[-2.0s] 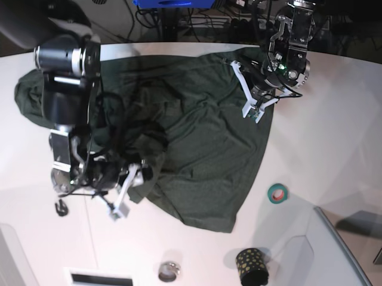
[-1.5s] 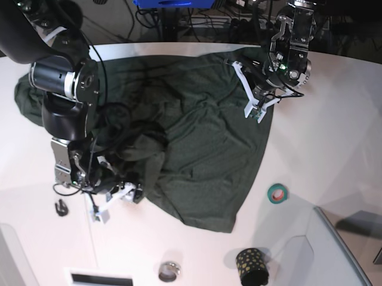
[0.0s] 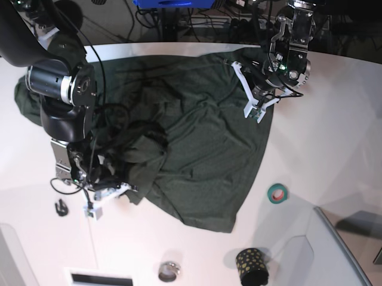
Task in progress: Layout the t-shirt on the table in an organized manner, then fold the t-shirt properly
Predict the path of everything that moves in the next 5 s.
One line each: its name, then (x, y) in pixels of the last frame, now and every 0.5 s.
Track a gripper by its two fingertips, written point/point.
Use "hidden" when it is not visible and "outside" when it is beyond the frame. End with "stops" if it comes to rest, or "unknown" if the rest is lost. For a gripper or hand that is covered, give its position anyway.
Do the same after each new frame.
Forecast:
dark green t-shirt: (170, 126) (170, 126) (169, 125) (168, 124) (168, 124) (166, 125) (161, 132) (157, 142) (154, 144) stops
robot's left gripper: (245, 85)/(245, 85) (245, 85)/(245, 85) (245, 87)/(245, 87) (245, 89)/(245, 88) (246, 88)/(245, 88) (246, 88)/(246, 88) (246, 90)/(246, 90) (247, 87)/(247, 87) (271, 86)/(271, 86) (243, 75)/(243, 75) (246, 71)/(245, 71)
robot's right gripper: (126, 194)/(118, 192) (123, 205)/(122, 204) (139, 144)/(138, 144) (113, 111)/(88, 128) (102, 130)/(78, 140) (101, 138)/(94, 141) (59, 210)/(58, 210) (70, 229)/(41, 230) outside (8, 150)/outside (29, 149)/(15, 139)

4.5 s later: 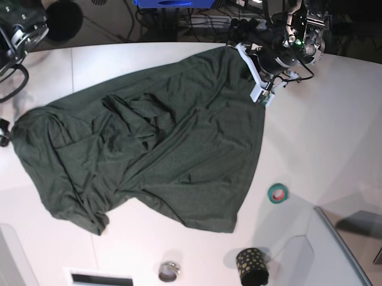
dark green t-shirt: (154, 144) (153, 141) (151, 139) stops
robot's left gripper: (243, 75)/(243, 75) (246, 71)/(245, 71) (269, 84)/(268, 84) (269, 88)/(269, 88) (288, 94)/(288, 94) (325, 79)/(324, 79) (333, 72)/(333, 72) (333, 73)/(333, 73) (331, 73)/(331, 73) stops
robot's right gripper: (8, 150)/outside (29, 149)/(15, 139) (19, 113)/(19, 113) (14, 101)/(12, 100) (45, 120)/(24, 123) (134, 119)/(115, 131) (142, 115)/(123, 125) (137, 116)/(125, 122) (136, 197)/(136, 197) (140, 269)/(140, 269) (137, 242)/(137, 243)

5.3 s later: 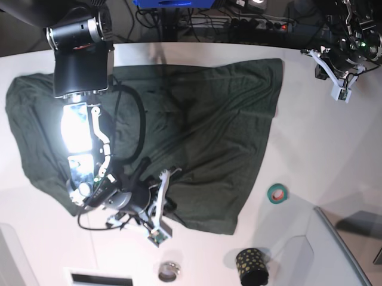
robot's left gripper: (318, 75)/(317, 75) (317, 75)/(317, 75) (332, 66)/(332, 66) (351, 64)/(351, 64) (345, 64)/(344, 64) (339, 50)/(339, 50) (326, 55)/(323, 55) (287, 63)/(264, 58) (277, 73)/(256, 71) (251, 70)/(245, 70) (257, 63)/(256, 63)
robot's right gripper: (174, 212)/(173, 213) (177, 175)/(151, 193) (95, 122)/(74, 134) (77, 137)/(53, 141) (77, 111)/(54, 115) (67, 94)/(61, 95) (78, 91)/(59, 95) (78, 94)/(59, 98) (78, 94)/(59, 98) (18, 108)/(5, 99) (21, 93)/(10, 84)

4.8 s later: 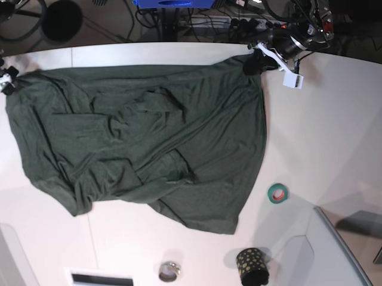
dark green t-shirt: (147, 136) (148, 133) (149, 130) (149, 129) (149, 129) (151, 131) (154, 135) (157, 139) (156, 146) (158, 164) (146, 234)
robot's left gripper: (250, 67)/(249, 67) (259, 63)/(258, 63) (259, 63)/(258, 63) (259, 63)/(258, 63) (259, 63)/(258, 63) (259, 63)/(258, 63) (288, 98)/(287, 98) (294, 92)/(293, 92) (286, 111)/(285, 110) (262, 155)/(261, 154) outside
robot's right gripper: (12, 96)/(1, 87) (25, 90)/(15, 79) (26, 86)/(24, 84) (32, 92)/(21, 83) (37, 100)/(26, 90) (36, 89)/(35, 88) (11, 115)/(10, 115) (4, 109)/(3, 109) (10, 116)/(9, 116) (14, 182)/(13, 181) outside

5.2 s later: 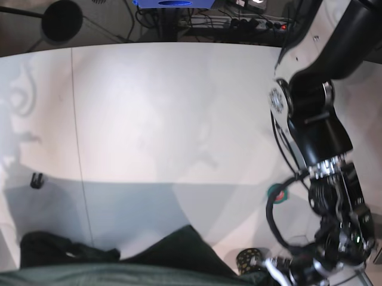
dark green t-shirt: (140, 268) (135, 216) (132, 173) (135, 165) (137, 157) (138, 152) (139, 150) (140, 149) stops
robot's left gripper: outside (248, 145)/(246, 144) (269, 117)/(268, 116) (278, 118)/(277, 118) (275, 90)/(274, 89) (278, 82)/(277, 81) (279, 81)/(278, 80) (286, 87)/(273, 76) (287, 91)/(276, 81) (262, 71)/(262, 71) (296, 75)/(296, 75)
robot's right gripper: outside (27, 161)/(26, 161) (30, 143)/(29, 143) (15, 132)/(14, 132) (32, 107)/(31, 107) (31, 100)/(31, 100) (34, 95)/(31, 95) (25, 98)/(9, 92) (33, 111)/(22, 109) (37, 102)/(37, 102) (32, 100)/(31, 100)

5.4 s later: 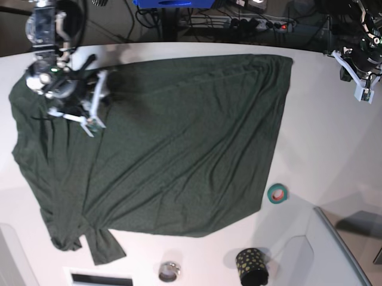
robot's left gripper: (342, 76)/(342, 76) (360, 55)/(360, 55) (359, 55)/(359, 55) (358, 55)/(358, 55) (345, 61)/(345, 61) (306, 110)/(306, 110) (257, 133)/(257, 133) (250, 135)/(250, 135) (267, 120)/(267, 120) (254, 84)/(254, 84) (269, 81)/(269, 81)
robot's right gripper: (111, 108)/(98, 117) (122, 115)/(100, 124) (115, 119)/(100, 124) (106, 116)/(106, 117) (93, 103)/(92, 103) (88, 79)/(88, 79) (74, 60)/(74, 60) (92, 54)/(92, 54) (89, 57)/(78, 58) (17, 112)/(16, 111) (17, 113)/(16, 113)

